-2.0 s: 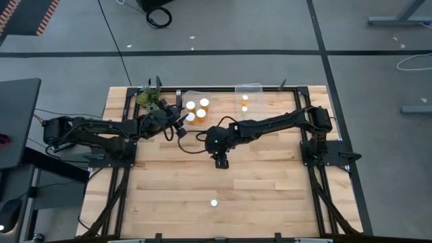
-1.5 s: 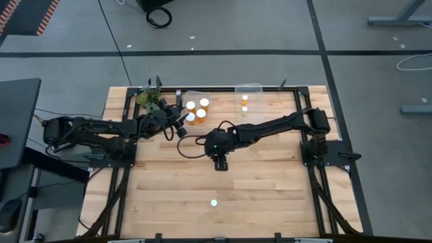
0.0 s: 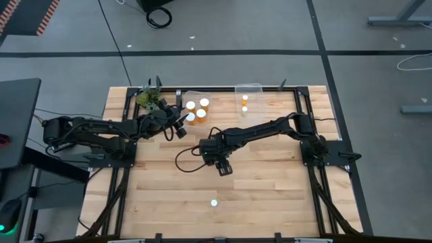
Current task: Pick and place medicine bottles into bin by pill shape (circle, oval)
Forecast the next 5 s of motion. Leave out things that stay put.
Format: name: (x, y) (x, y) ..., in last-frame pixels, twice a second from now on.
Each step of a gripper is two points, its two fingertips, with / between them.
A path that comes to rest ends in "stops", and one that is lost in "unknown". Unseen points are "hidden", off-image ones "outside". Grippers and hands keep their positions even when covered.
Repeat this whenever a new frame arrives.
robot's right gripper: (218, 166)/(215, 156) (222, 168)/(219, 159) (221, 166)/(219, 159) (221, 164)/(220, 159) (223, 157)/(222, 152) (225, 145)/(224, 139) (231, 134)/(231, 129) (237, 122)/(238, 117) (242, 110)/(243, 106) (246, 102)/(248, 97) (249, 106)/(251, 102)

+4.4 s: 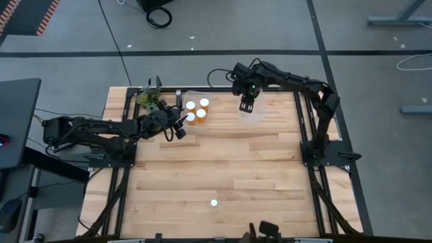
robot's left gripper: (184, 110)/(188, 115) (184, 110)/(188, 115) (184, 109)/(188, 115) (185, 110)/(188, 115) (185, 110)/(188, 115) (184, 110)/(188, 115) (184, 109)/(188, 115) (184, 110)/(188, 115) (185, 113)/(188, 119) (191, 133)/(193, 139) (190, 141)/(190, 148)
robot's right gripper: (245, 103)/(246, 98) (249, 104)/(251, 101) (249, 111)/(251, 107) (248, 113)/(250, 109) (248, 112)/(251, 107) (246, 108)/(249, 103) (235, 115)/(237, 108) (223, 141)/(224, 133) (219, 164)/(220, 156) (218, 179)/(219, 170) (214, 190)/(215, 181)

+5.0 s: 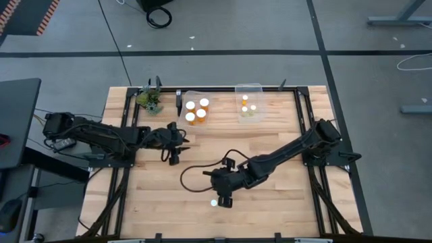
small white-capped medicine bottle: (214, 203) (214, 203) (214, 203) (214, 203) (214, 203) (214, 203) (214, 203) (214, 203) (214, 203) (214, 201) (217, 194)
robot's left gripper: (190, 141)/(190, 148) (190, 150)/(190, 156) (196, 172)/(194, 178) (204, 188)/(201, 196) (209, 193)/(206, 203) (213, 196)/(210, 208) (216, 196)/(213, 209) (217, 196)/(214, 209) (217, 198)/(215, 207) (217, 199)/(215, 205) (218, 194)/(217, 199)
robot's right gripper: (214, 190)/(215, 181) (213, 197)/(212, 188) (215, 201)/(214, 192) (215, 202)/(215, 193) (214, 204)/(213, 195) (214, 204)/(213, 195) (214, 204)/(213, 195) (214, 204)/(213, 195) (214, 204)/(213, 195) (214, 204)/(213, 194) (217, 195)/(218, 186)

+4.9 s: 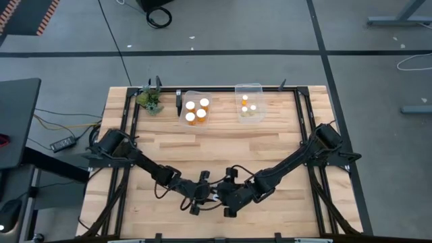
small white-capped medicine bottle: (216, 197) (220, 182) (222, 164) (223, 148) (223, 138) (222, 131) (221, 131) (219, 132) stops
robot's left gripper: (218, 195)/(217, 201) (222, 181)/(221, 186) (225, 162)/(225, 167) (223, 146)/(224, 151) (222, 132)/(222, 137) (222, 127)/(222, 132) (220, 129)/(221, 134) (219, 132)/(220, 137) (221, 133)/(222, 140) (220, 126)/(221, 135) (217, 126)/(218, 134)
robot's right gripper: (216, 197)/(217, 188) (224, 182)/(225, 173) (227, 162)/(229, 153) (229, 143)/(230, 135) (226, 134)/(226, 126) (223, 130)/(223, 122) (228, 130)/(228, 122) (234, 132)/(234, 124) (233, 133)/(234, 125) (230, 135)/(230, 128) (229, 135)/(230, 127)

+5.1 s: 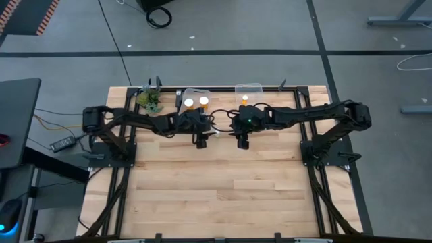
robot's left gripper: (216, 125)/(217, 133) (202, 119)/(203, 126) (191, 119)/(193, 127) (180, 117)/(182, 125) (171, 117)/(174, 124) stops
robot's right gripper: (229, 135)/(229, 127) (227, 136)/(228, 128) (215, 136)/(216, 128) (212, 133)/(212, 126) (212, 135)/(212, 128) (212, 136)/(212, 128) (211, 137)/(212, 128) (212, 140)/(213, 131) (213, 139)/(214, 131) stops

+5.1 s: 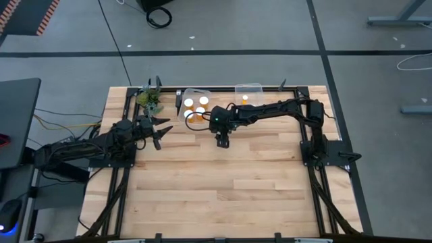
robot's right gripper: (215, 138)/(216, 130) (215, 137)/(216, 131) (216, 137)/(217, 132) (217, 137)/(218, 132) (221, 127)/(221, 122) (225, 114)/(226, 109) (231, 108)/(233, 103) (236, 103)/(237, 98) (240, 98)/(242, 94) (245, 94)/(248, 90) (248, 92)/(251, 88)

